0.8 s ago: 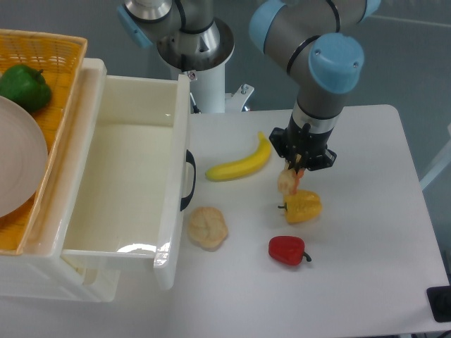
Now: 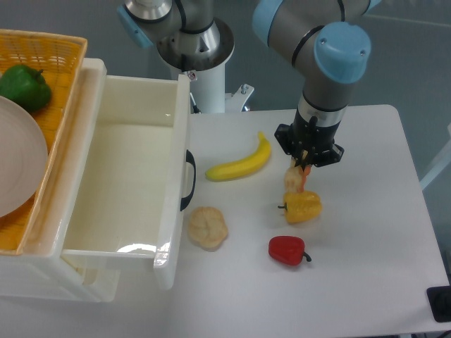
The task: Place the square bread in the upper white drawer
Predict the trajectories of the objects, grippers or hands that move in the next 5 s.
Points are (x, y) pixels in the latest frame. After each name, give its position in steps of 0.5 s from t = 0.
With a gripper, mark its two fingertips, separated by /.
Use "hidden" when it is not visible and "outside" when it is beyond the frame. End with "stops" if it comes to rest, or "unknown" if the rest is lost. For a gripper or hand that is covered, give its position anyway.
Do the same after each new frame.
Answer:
square bread: (296, 177) (299, 175) (283, 176) (263, 173) (220, 160) (168, 157) (146, 162) (137, 169) (131, 176) (126, 179) (124, 178)
gripper: (303, 170)/(301, 169) (305, 168)/(305, 168) (298, 167)/(298, 167) (267, 169)/(267, 169) (220, 152)/(220, 152) (165, 150)/(165, 150) (147, 154)/(146, 154) (144, 164)/(138, 162) (142, 170)/(127, 167) (141, 174)/(124, 171) (142, 174)/(121, 169)

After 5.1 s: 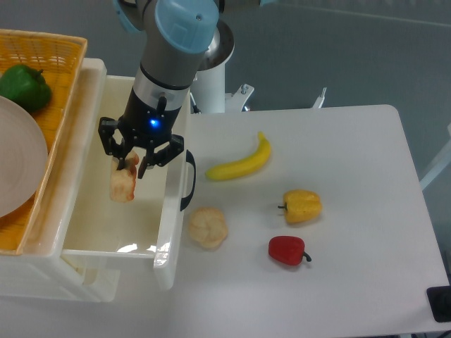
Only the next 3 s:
square bread: (124, 177) (121, 175) (118, 170) (130, 172) (150, 205) (153, 213) (153, 213)
gripper: (143, 174)/(121, 169) (146, 173)/(119, 166) (165, 172)/(116, 160) (178, 170)/(129, 161) (190, 172)/(141, 164) (201, 172)/(152, 165) (254, 160)/(205, 154)

